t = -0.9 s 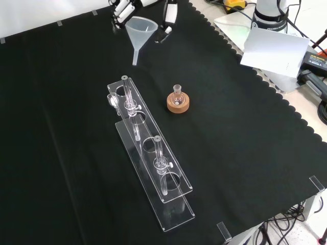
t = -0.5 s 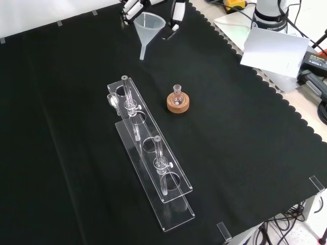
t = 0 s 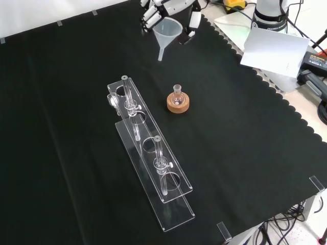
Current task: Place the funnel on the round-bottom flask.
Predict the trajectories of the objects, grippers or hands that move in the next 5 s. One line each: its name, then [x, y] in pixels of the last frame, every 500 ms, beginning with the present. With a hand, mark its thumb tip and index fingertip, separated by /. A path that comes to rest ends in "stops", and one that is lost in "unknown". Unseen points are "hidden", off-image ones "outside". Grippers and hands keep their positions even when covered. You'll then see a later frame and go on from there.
translucent plastic funnel: [166, 33] [173, 46] [177, 53] [179, 59] [180, 62] [180, 64] [180, 67] [179, 68] [180, 70] stops
white five-fingered robot hand: [182, 43]/[145, 32] [188, 54]/[153, 47] [192, 61]/[157, 56] [194, 65]/[160, 62] [195, 69]/[161, 65] [194, 71]/[161, 68] [194, 73]/[161, 70] [193, 75]/[160, 72] [194, 77]/[161, 75] stops

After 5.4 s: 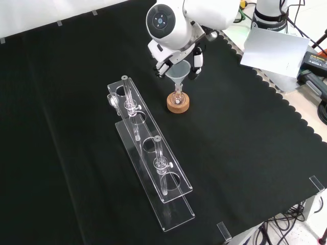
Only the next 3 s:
white five-fingered robot hand: [192, 79]/[160, 77] [192, 80]/[160, 78] [191, 80]/[159, 80] [191, 80]/[159, 81] [192, 80]/[157, 82] [194, 83]/[152, 85] [199, 80]/[151, 80]

